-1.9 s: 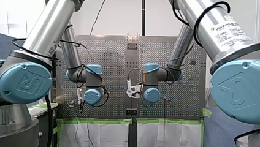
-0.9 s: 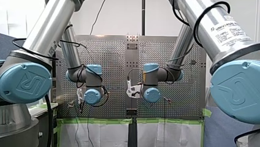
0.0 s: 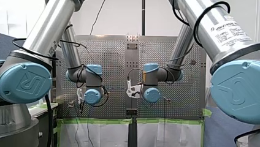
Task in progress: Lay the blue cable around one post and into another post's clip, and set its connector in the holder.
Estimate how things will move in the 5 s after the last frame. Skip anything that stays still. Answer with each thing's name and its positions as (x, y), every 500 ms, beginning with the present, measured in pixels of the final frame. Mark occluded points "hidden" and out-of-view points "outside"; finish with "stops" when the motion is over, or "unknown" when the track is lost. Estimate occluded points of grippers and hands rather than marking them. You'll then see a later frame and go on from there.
robot's right gripper: (141, 87) (141, 87) (141, 87) (141, 87) (141, 87) (141, 87) (141, 87) (143, 94) (143, 100) (143, 100) (142, 98)

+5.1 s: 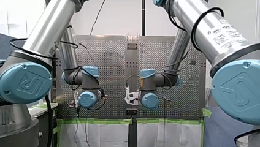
blue cable: (100, 109) (100, 104) (99, 99) (96, 95) (93, 91) (90, 87) (87, 83) (83, 79) (80, 76) (78, 73) (75, 71)
robot's left gripper: (101, 93) (101, 86) (98, 78) (93, 73) (90, 66) (88, 62) (84, 53) (80, 41) (77, 34) (74, 27) (70, 23)
robot's right gripper: (140, 94) (137, 85) (135, 72) (134, 63) (132, 59) (129, 56) (126, 50) (123, 44) (121, 38) (118, 35) (117, 31)

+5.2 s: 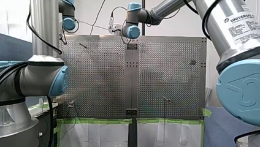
blue cable: (74, 70) (74, 73) (75, 76) (76, 79) (77, 81) (77, 82) (78, 83) (79, 83) (80, 84) (82, 83) (85, 82)
robot's left gripper: (70, 23) (70, 29) (70, 35) (71, 43) (72, 46) (72, 49) (75, 51) (74, 53) (76, 57) (79, 64) (79, 63)
robot's right gripper: (117, 30) (117, 34) (118, 41) (119, 45) (119, 48) (120, 54) (122, 62) (125, 64) (131, 68) (139, 73) (150, 79)

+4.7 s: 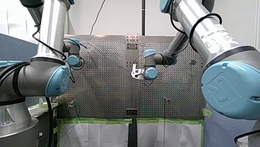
blue cable: (83, 83) (87, 82) (93, 81) (99, 80) (103, 80) (106, 81) (108, 82) stops
robot's left gripper: (79, 64) (79, 63) (80, 66) (79, 66) (80, 66) (81, 66) (82, 66) (82, 66) (87, 68) (91, 75) (89, 73)
robot's right gripper: (143, 76) (155, 81) (171, 87) (185, 96) (190, 108) (191, 114) (190, 119) (193, 111) (193, 104) stops

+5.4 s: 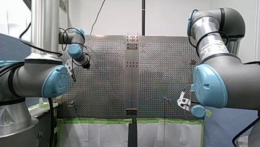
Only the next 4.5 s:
robot's left gripper: (87, 66) (84, 52) (78, 34) (75, 25) (77, 31) (80, 36) (79, 39) (79, 37) stops

